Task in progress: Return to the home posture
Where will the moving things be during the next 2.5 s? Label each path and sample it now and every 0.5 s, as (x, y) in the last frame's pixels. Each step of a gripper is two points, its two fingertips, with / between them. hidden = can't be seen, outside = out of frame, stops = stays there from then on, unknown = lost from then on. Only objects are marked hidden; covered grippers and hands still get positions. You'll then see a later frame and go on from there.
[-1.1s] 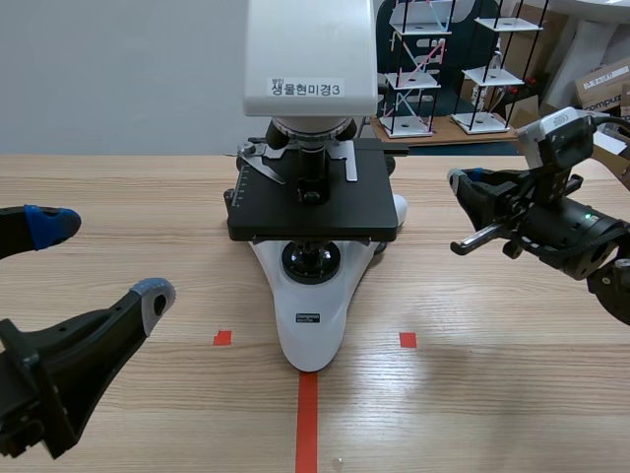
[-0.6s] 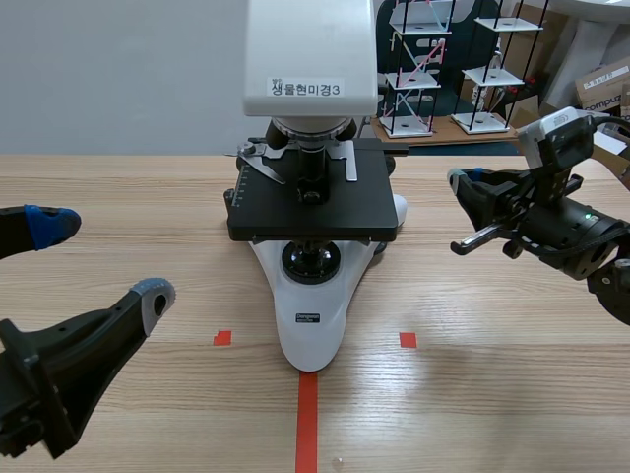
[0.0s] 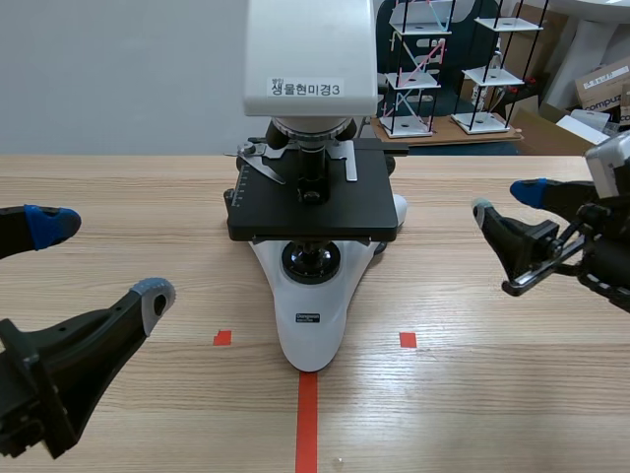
robot's right gripper: (484, 213)/(520, 193) (502, 262)/(591, 202) (504, 289)/(598, 217) (507, 286)/(601, 214) (503, 281)/(598, 207) (503, 281)/(598, 207)

